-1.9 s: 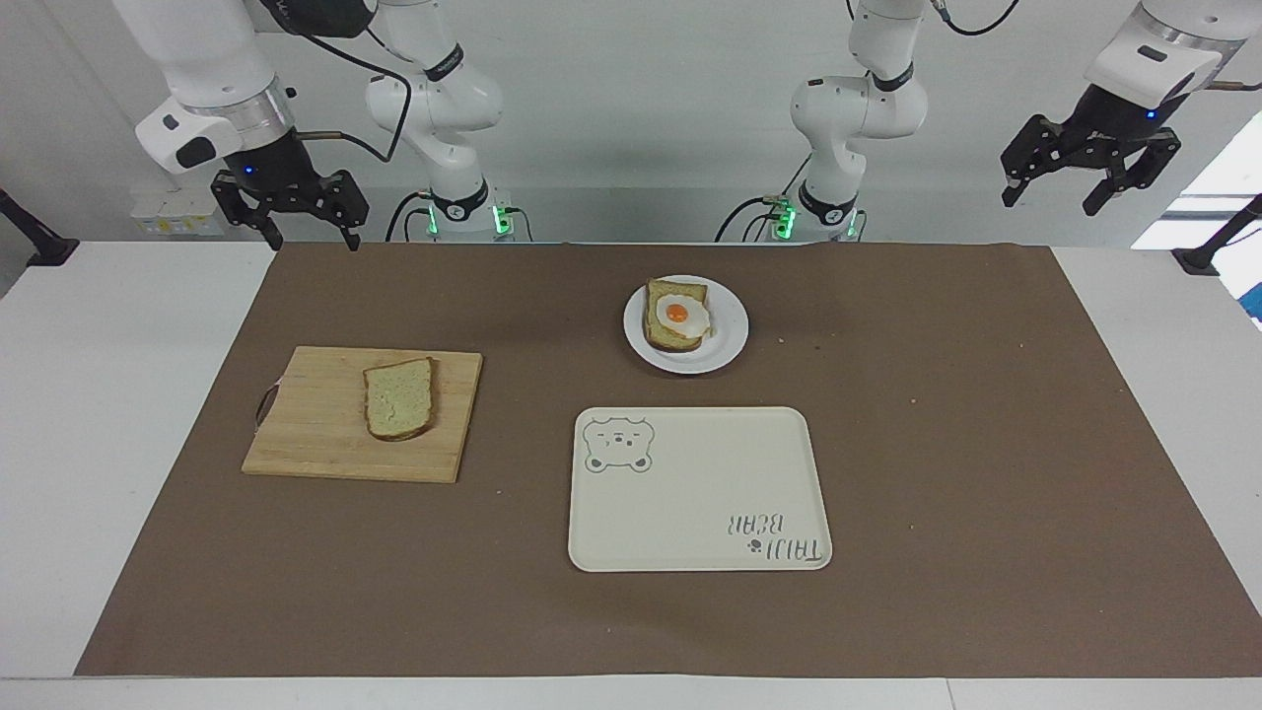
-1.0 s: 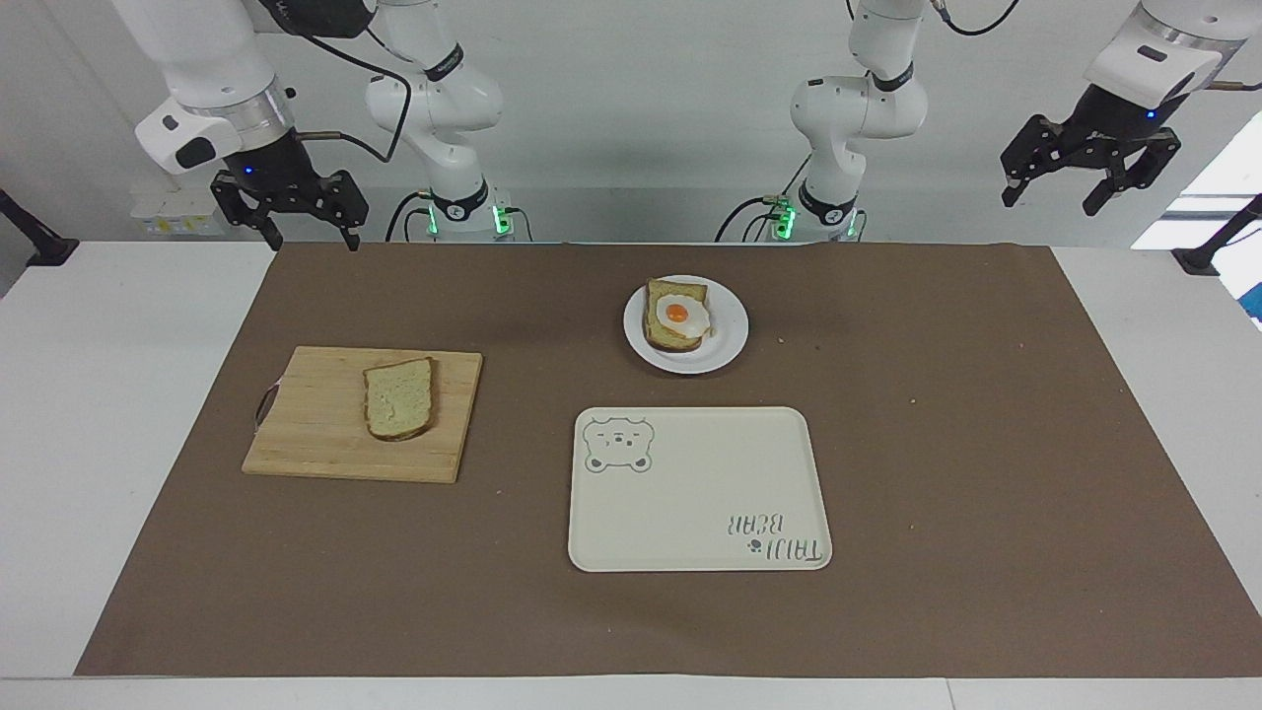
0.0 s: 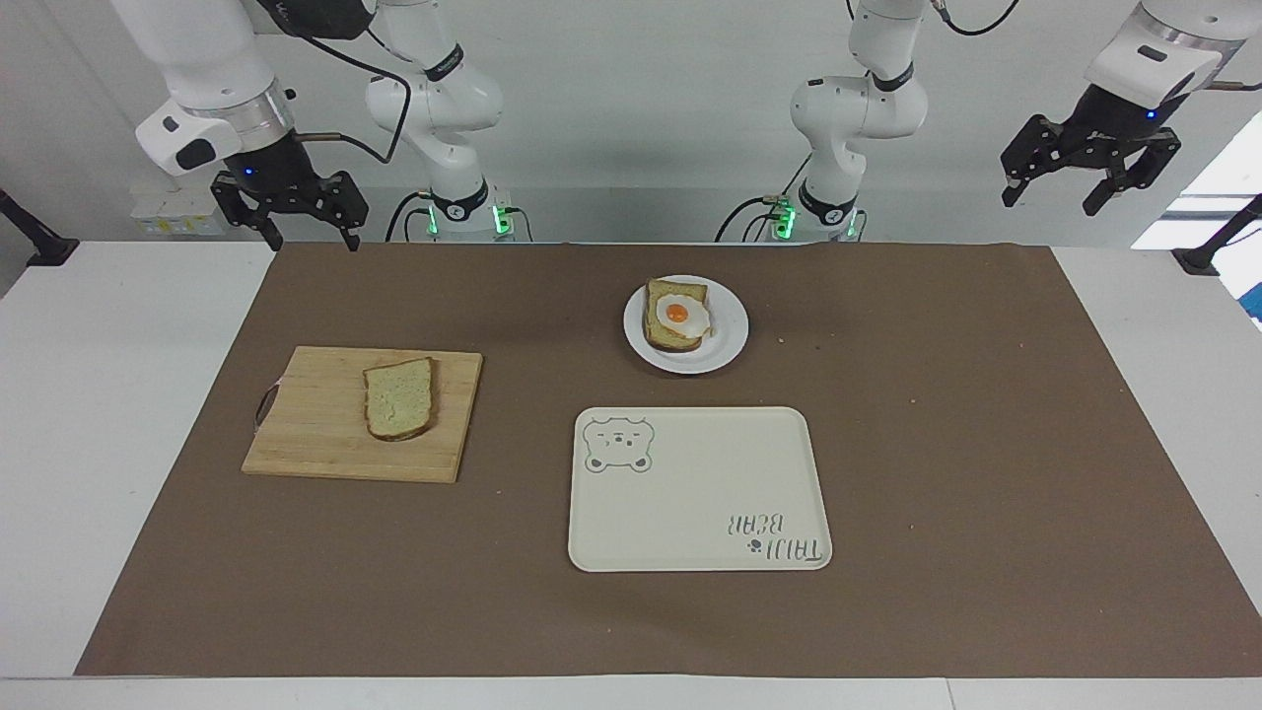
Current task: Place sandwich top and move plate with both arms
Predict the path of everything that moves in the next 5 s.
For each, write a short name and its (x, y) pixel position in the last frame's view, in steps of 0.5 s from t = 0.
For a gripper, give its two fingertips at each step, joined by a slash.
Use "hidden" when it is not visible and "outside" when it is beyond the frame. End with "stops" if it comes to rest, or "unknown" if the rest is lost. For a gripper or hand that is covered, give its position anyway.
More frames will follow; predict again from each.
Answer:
robot's right gripper: (280, 245)/(351, 246) (279, 248)/(350, 249) (284, 280)/(356, 278) (300, 335)/(367, 328) (316, 396)/(376, 384) (342, 403)/(397, 391) (350, 402)/(403, 390) (363, 412)/(401, 403) (370, 410)/(392, 405) (373, 410)/(379, 409) (368, 405)/(374, 404)

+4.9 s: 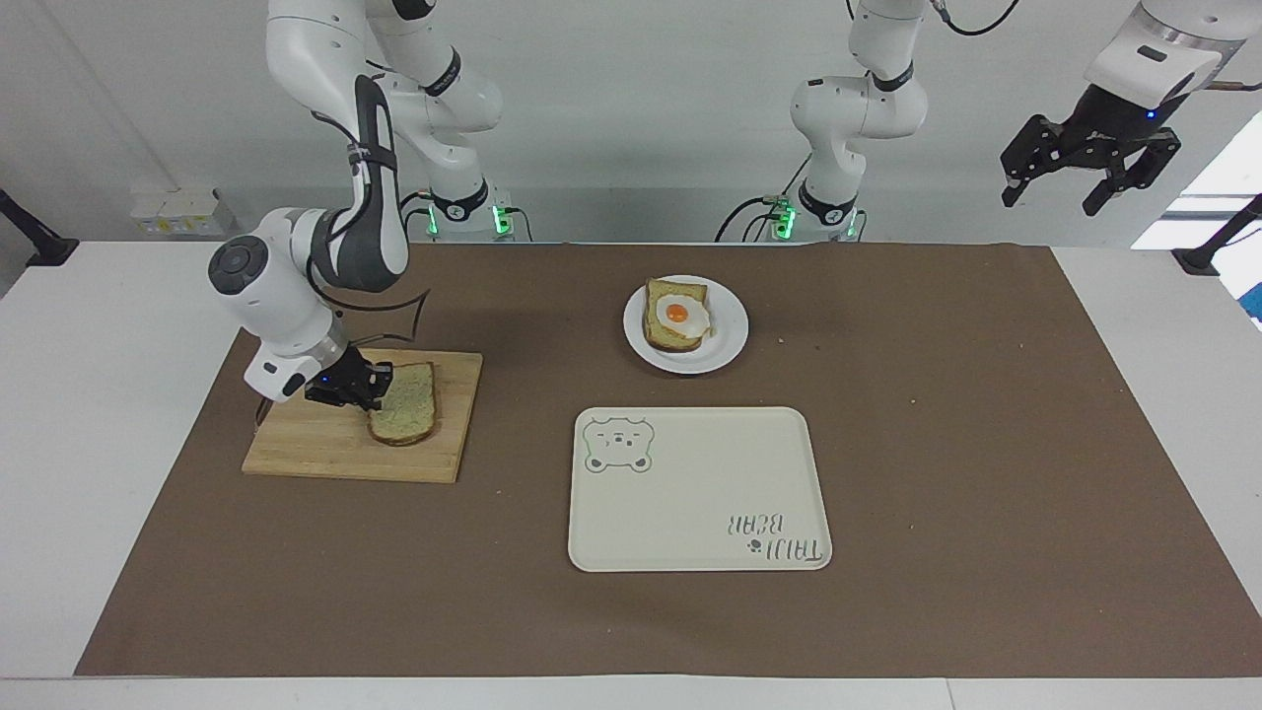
plain bread slice: (402, 402) (432, 370) (531, 337) (647, 314) (687, 306) stops
robot's left gripper: (1011, 201)/(1087, 208) (1011, 201)/(1087, 208) (1011, 201)/(1087, 208) (1011, 201)/(1087, 208) (1011, 201)/(1087, 208) (1011, 201)/(1087, 208) (1011, 201)/(1087, 208) (1011, 201)/(1087, 208) (1011, 201)/(1087, 208) (991, 200)/(1063, 210) (912, 212)/(968, 230)
robot's right gripper: (370, 408)/(375, 406) (372, 363)/(378, 361) (500, 334)/(506, 334) (630, 304)/(636, 304) (667, 293)/(672, 292) (664, 307)/(669, 306) (614, 337)/(658, 333) (499, 355)/(559, 356) (458, 325)/(522, 329) (424, 318)/(489, 324) (324, 281)/(395, 286)

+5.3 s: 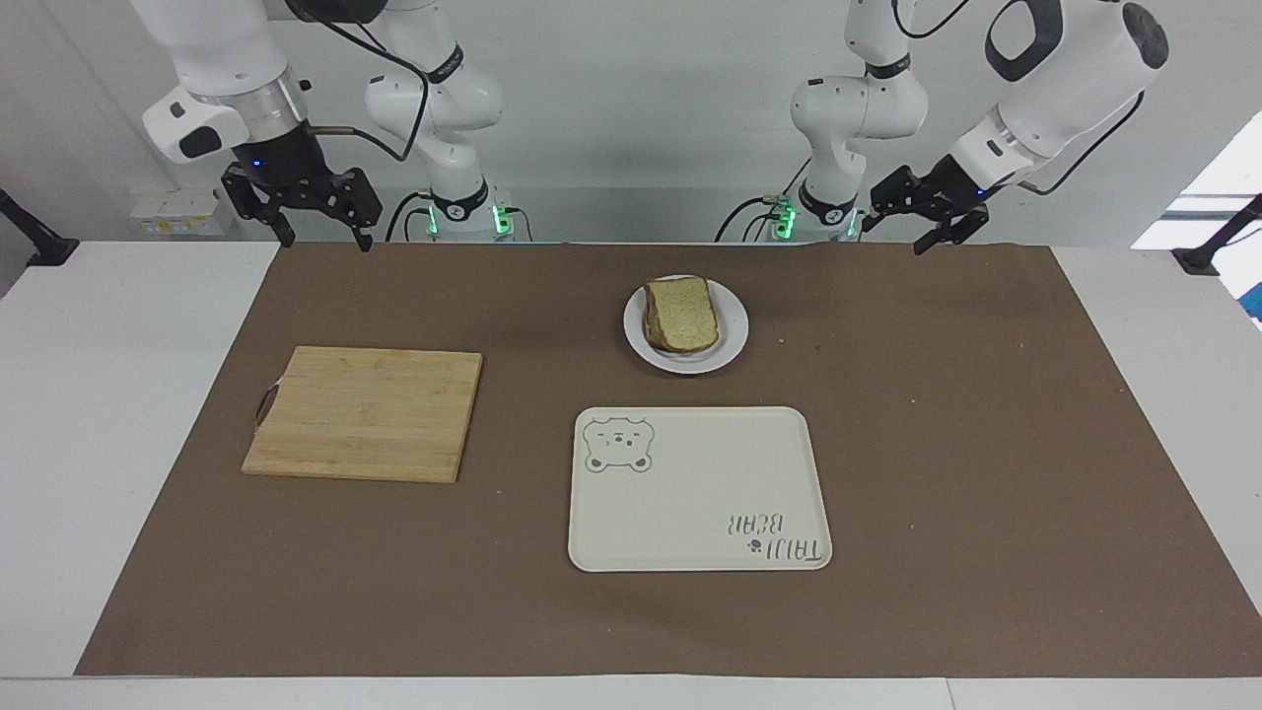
plain bread slice: (682, 314) (682, 314) (682, 314) (682, 314) (682, 314) (682, 314) (681, 310) (679, 305) (697, 314) (723, 345) (753, 406)
white round plate: (686, 325) (686, 325) (686, 325) (686, 325) (686, 325) (686, 325) (685, 323) (683, 320) (702, 330) (728, 361) (761, 424)
egg-topped bread slice: (676, 316) (676, 316) (676, 316) (676, 316) (676, 316) (676, 316) (675, 315) (673, 314) (691, 324) (715, 354) (744, 415)
robot's left gripper: (866, 228)/(914, 249) (795, 248)/(835, 271) (762, 268)/(796, 290) (735, 289)/(766, 312) (724, 301)/(752, 324) (716, 308)/(740, 330) (718, 312)/(728, 322) (721, 314)/(723, 316) (740, 318)/(741, 319) (769, 346)/(770, 348) (805, 407)/(806, 408)

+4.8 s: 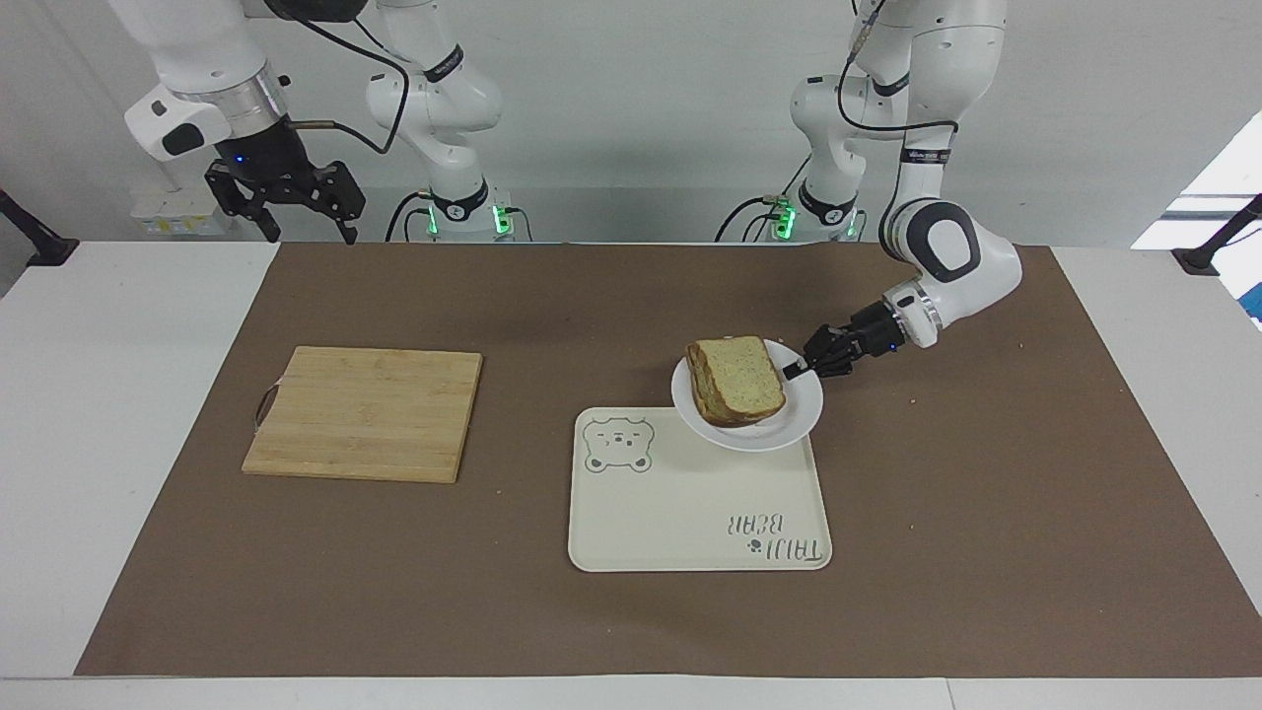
plain bread slice: (739, 377) (764, 442) (741, 462) (705, 456) (692, 450) stops
white round plate: (747, 394) (774, 460) (751, 482) (717, 474) (702, 468) stops
egg-topped bread slice: (732, 387) (754, 450) (732, 470) (700, 462) (686, 456) stops
robot's left gripper: (787, 378)/(788, 379) (816, 437)/(816, 438) (795, 455)/(796, 455) (763, 450)/(764, 451) (746, 446)/(748, 447) (738, 448)/(740, 449) (735, 443)/(755, 451) (770, 432)/(812, 451) (904, 393)/(968, 415) (1034, 270)/(1111, 288) (1041, 228)/(1117, 246)

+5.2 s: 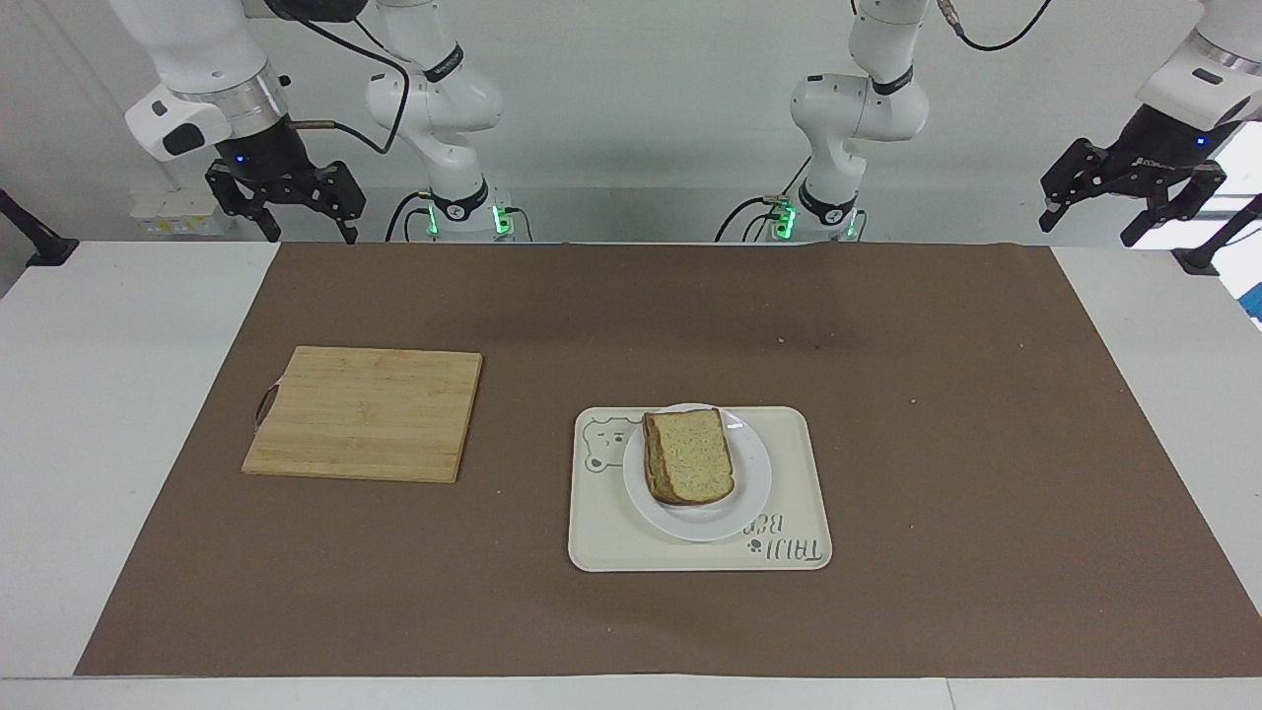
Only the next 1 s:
robot's left gripper: (1049, 226)/(1125, 240) (1042, 220)/(1121, 230) (1031, 190)/(1108, 200)

